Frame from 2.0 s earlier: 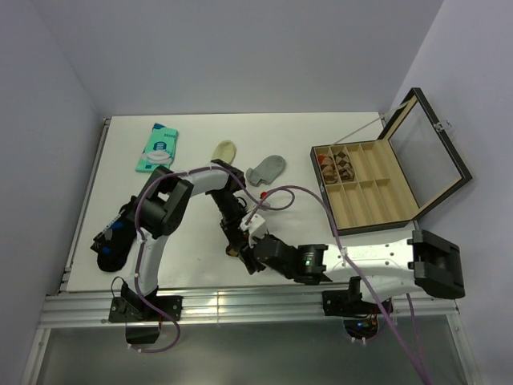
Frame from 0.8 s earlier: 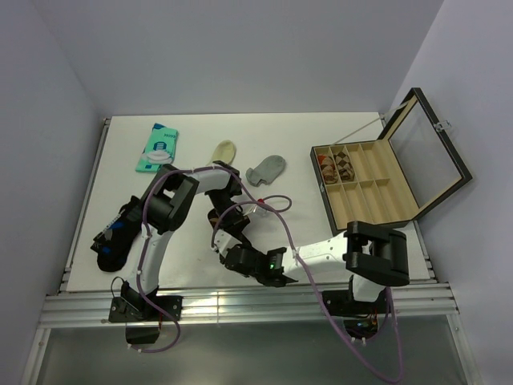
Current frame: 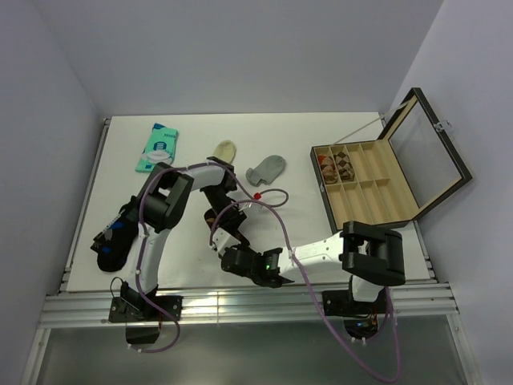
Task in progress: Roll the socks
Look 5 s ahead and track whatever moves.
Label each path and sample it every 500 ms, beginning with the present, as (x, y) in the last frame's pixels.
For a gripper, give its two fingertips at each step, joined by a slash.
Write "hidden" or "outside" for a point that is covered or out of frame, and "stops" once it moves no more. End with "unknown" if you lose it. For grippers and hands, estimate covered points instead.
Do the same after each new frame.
brown argyle sock: (226, 229) (226, 229) (228, 228) (230, 232) (233, 239) stops
robot's left gripper: (229, 249)/(230, 251) (222, 236)/(223, 238) (217, 227)/(218, 228) (225, 224)/(226, 225) (229, 217)/(232, 221) (225, 182)/(231, 187) (197, 150)/(206, 157) (202, 189)/(208, 204) (219, 238)/(219, 255) (226, 244)/(226, 258) (229, 250)/(229, 255)

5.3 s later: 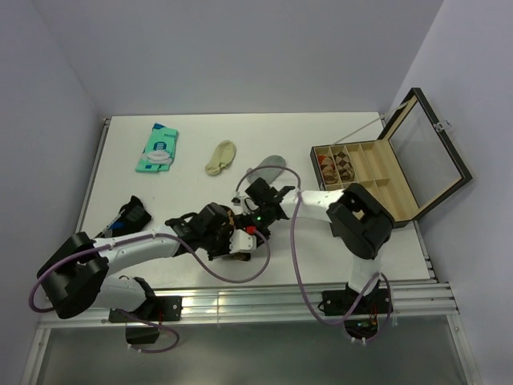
brown argyle sock: (234, 238) (227, 236) (219, 237) (209, 240) (207, 238) (209, 237) (211, 234) (216, 232) (223, 230) (230, 229) (225, 233)
robot's left gripper: (231, 249)/(231, 254) (221, 242)/(221, 246) (215, 243)/(215, 245) (210, 250)/(210, 252) (209, 252)/(208, 253) (208, 253)/(208, 253) (207, 247)/(206, 249) (206, 225)/(206, 227) (210, 221)/(211, 223) (221, 222)/(222, 223) (224, 215)/(226, 218)
robot's right gripper: (240, 254)/(248, 251) (259, 233)/(269, 230) (249, 239)/(258, 228) (218, 253)/(226, 239) (215, 262)/(220, 246) (213, 260)/(217, 244) (213, 253)/(215, 249) (221, 250)/(223, 246) (231, 252)/(233, 248) (235, 256)/(236, 251) (227, 255)/(229, 252)

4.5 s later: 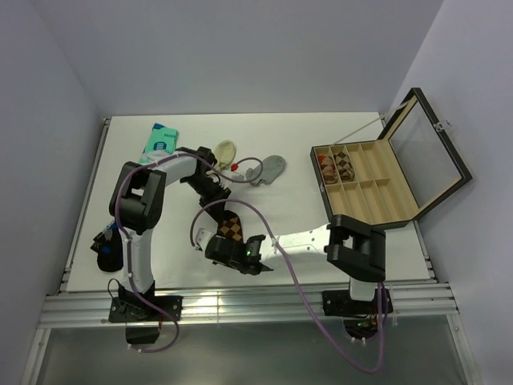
brown argyle sock: (230, 229) (225, 233) (220, 237) (215, 240) (215, 240) (215, 240) (216, 240) (220, 239) (230, 237) (235, 227) (231, 229)
robot's left gripper: (221, 222)/(222, 223) (224, 213)/(227, 217) (223, 191)/(228, 197) (183, 142)/(192, 148) (179, 185)/(188, 199) (203, 233)/(204, 254) (213, 240)/(214, 258) (215, 245)/(216, 250) (227, 242)/(227, 244) (234, 231)/(234, 233) (229, 240)/(229, 241)
robot's right gripper: (234, 256)/(236, 252) (227, 255)/(228, 252) (220, 257)/(221, 254) (218, 257)/(220, 254) (218, 255)/(221, 253) (219, 254)/(221, 252) (219, 254)/(221, 252) (220, 253)/(224, 251) (250, 239)/(260, 238) (272, 219)/(284, 217) (252, 239)/(266, 227)

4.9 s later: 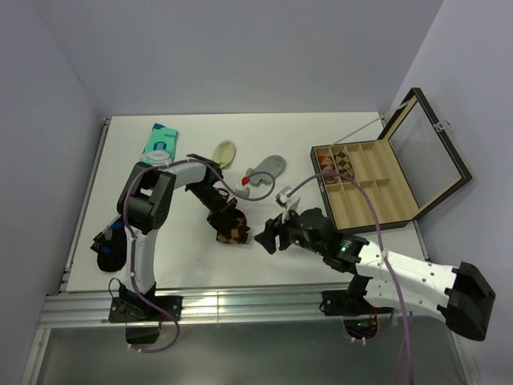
brown argyle sock: (232, 228) (224, 239) (222, 239) (224, 237) (225, 235) (227, 232) (226, 231) (227, 231) (230, 231) (232, 230) (235, 230)
robot's left gripper: (231, 237)/(231, 238) (224, 247)/(224, 248) (224, 248)/(224, 249) (223, 249)/(223, 250) (223, 245)/(223, 248) (221, 229)/(222, 234) (208, 202)/(211, 207) (181, 179)/(189, 188) (205, 203)/(211, 219) (221, 224)/(223, 243) (228, 223)/(229, 242)
robot's right gripper: (255, 236)/(268, 225) (232, 246)/(244, 230) (229, 255)/(239, 238) (228, 252)/(233, 242) (230, 249)/(232, 244) (230, 242)/(233, 237) (233, 246)/(236, 241) (234, 239)/(237, 235) (234, 233)/(238, 231) (237, 237)/(240, 236) (238, 239)/(241, 238)

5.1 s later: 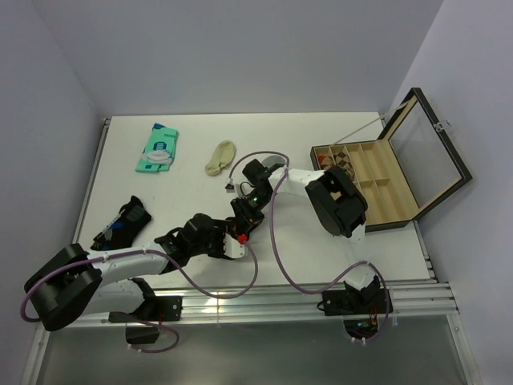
brown argyle sock: (235, 230) (238, 230) (240, 235) (241, 241) (236, 242) (235, 244) (233, 245) (228, 245) (225, 246) (230, 247) (233, 247)
robot's left gripper: (229, 223)/(230, 242) (235, 227)/(235, 239) (238, 234)/(237, 236) (235, 240)/(235, 243) (231, 241)/(231, 244) (232, 244)/(232, 247) (233, 246)/(233, 248) (232, 246)/(232, 249) (227, 247)/(226, 249) (230, 249)/(230, 251) (232, 249)/(231, 251)
robot's right gripper: (238, 239)/(241, 238) (238, 239)/(241, 239) (240, 239)/(249, 238) (255, 218)/(269, 217) (270, 217)/(284, 214) (247, 248)/(262, 235) (245, 251)/(259, 237) (229, 250)/(244, 233) (228, 245)/(242, 229) (238, 257)/(250, 241) (243, 260)/(255, 245)

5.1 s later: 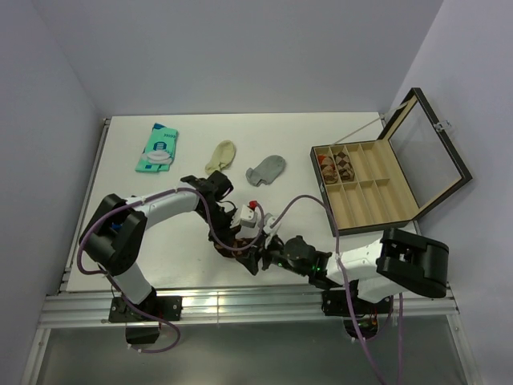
brown argyle sock: (233, 246) (227, 246) (222, 247) (224, 254) (226, 257) (225, 259) (225, 259) (234, 253) (240, 244) (244, 208) (241, 188)
robot's left gripper: (233, 247)/(233, 249) (230, 247)/(229, 249) (225, 249)/(225, 251) (225, 253)/(224, 255) (228, 258)/(228, 259) (228, 259)/(228, 261) (226, 261)/(225, 262) (231, 259)/(230, 261) (240, 245)/(240, 248) (241, 207)/(242, 209) (239, 182)/(241, 184)
robot's right gripper: (236, 257)/(248, 241) (225, 251)/(238, 234) (224, 251)/(237, 235) (224, 257)/(237, 240) (230, 261)/(242, 243) (220, 256)/(233, 238) (223, 260)/(235, 243) (233, 268)/(245, 252) (245, 254)/(259, 245) (242, 210)/(259, 216) (256, 204)/(268, 222)

